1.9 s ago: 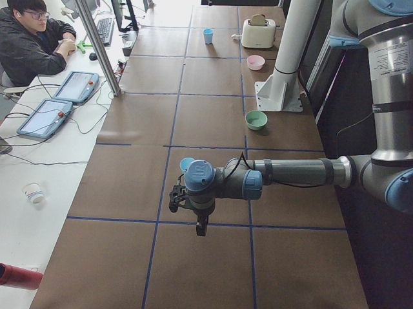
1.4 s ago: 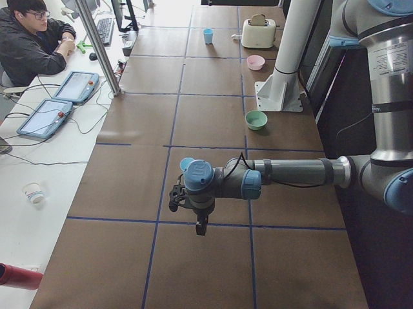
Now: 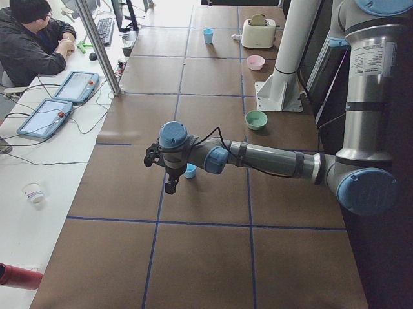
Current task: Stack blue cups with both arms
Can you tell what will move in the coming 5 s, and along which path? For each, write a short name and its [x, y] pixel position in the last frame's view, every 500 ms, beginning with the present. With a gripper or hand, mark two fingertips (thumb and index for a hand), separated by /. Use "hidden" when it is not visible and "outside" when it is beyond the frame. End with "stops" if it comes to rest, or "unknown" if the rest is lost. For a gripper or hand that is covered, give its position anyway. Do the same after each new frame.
light blue cup: [188, 168] [188, 168] [188, 168] [188, 168] [187, 147] [185, 125] [184, 103] [188, 93] [192, 88] stops
right gripper: [170, 194]/[172, 190] [181, 187]/[183, 181] [187, 183]/[189, 175] [189, 180]/[191, 171] [187, 157]/[189, 150] [185, 133]/[187, 127] [183, 109]/[185, 104] [188, 99]/[189, 94] [192, 94]/[193, 89] [189, 98]/[190, 93] [186, 102]/[187, 98]

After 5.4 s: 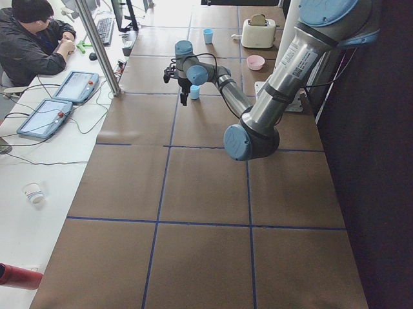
light blue cup: [208, 36] [208, 36] [208, 36] [208, 36] [208, 36] [208, 36] [208, 36] [208, 36] [208, 36] [205, 36] [195, 38]
right gripper: [184, 106]/[185, 101] [190, 152]/[191, 148] [196, 199]/[197, 196] [201, 235]/[201, 232] [201, 231]/[201, 228] [201, 229]/[201, 225] [201, 229]/[201, 225] [201, 229]/[201, 225] [201, 229]/[201, 225] [201, 227]/[201, 224] [201, 225]/[202, 222]
left gripper: outside outside outside [201, 23]/[201, 20] [205, 27]/[205, 24] [208, 31]/[208, 27] [209, 31]/[209, 29] [209, 32]/[209, 30] [209, 32]/[209, 30] [205, 32]/[205, 31] [196, 34]/[196, 32]
hand on the left: [69, 42]/[75, 46] [68, 41]/[74, 46] [68, 41]/[73, 45] [66, 39]/[72, 43] [61, 34]/[68, 34] [58, 30]/[66, 28] [52, 26]/[59, 23] [40, 21]/[41, 14] [29, 18]/[25, 9] [22, 19]/[17, 11] [18, 21]/[14, 14]
hand on the right: [65, 39]/[60, 42] [65, 38]/[61, 41] [65, 38]/[61, 41] [64, 37]/[61, 39] [61, 32]/[57, 33] [59, 29]/[54, 29] [56, 26]/[57, 25] [42, 19]/[42, 14] [29, 15]/[24, 8] [21, 17]/[16, 10] [16, 19]/[11, 14]

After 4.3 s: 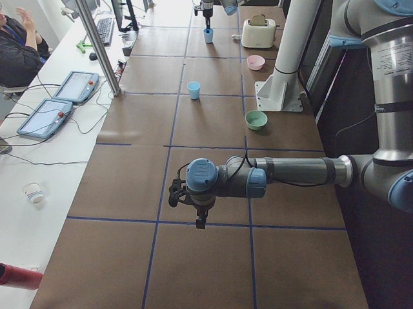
light blue cup: [208, 35] [199, 37] [190, 40] [192, 55] [193, 72] [194, 79] [194, 86] stops
left gripper: [208, 32]/[208, 30] [199, 33]/[199, 32] [191, 35]/[191, 33] [193, 49]/[193, 47] [194, 66]/[195, 64] [195, 73]/[196, 70] [194, 76]/[196, 72] [188, 67]/[190, 63] [186, 46]/[188, 42] [193, 19]/[193, 16] [209, 8]/[209, 6]
hand on the left: [23, 18]/[18, 10] [20, 20]/[15, 13] [16, 22]/[13, 15] [18, 25]/[18, 20] [22, 30]/[27, 28] [32, 32]/[37, 30] [33, 36]/[37, 33] [33, 37]/[37, 34] [31, 36]/[35, 33] [27, 35]/[31, 32] [20, 32]/[26, 30]
hand on the right: [23, 16]/[18, 9] [18, 18]/[13, 13] [13, 20]/[8, 16] [20, 18]/[17, 13] [28, 21]/[27, 16] [33, 25]/[35, 20] [30, 28]/[29, 24] [29, 30]/[27, 26] [29, 31]/[27, 28] [28, 34]/[25, 31] [25, 32]/[20, 30]

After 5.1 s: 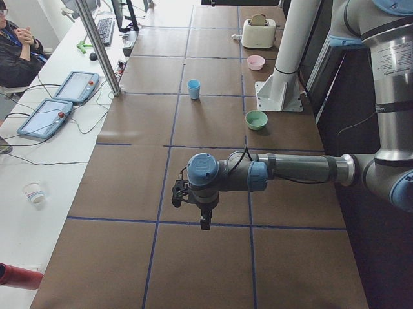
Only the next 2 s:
hand on the left: [17, 32]/[25, 29] [24, 31]/[29, 27] [31, 31]/[33, 25] [30, 32]/[31, 26] [30, 33]/[29, 27]
hand on the right: [25, 31]/[18, 30] [29, 30]/[25, 27] [33, 30]/[31, 25] [31, 30]/[29, 26] [29, 30]/[26, 26]

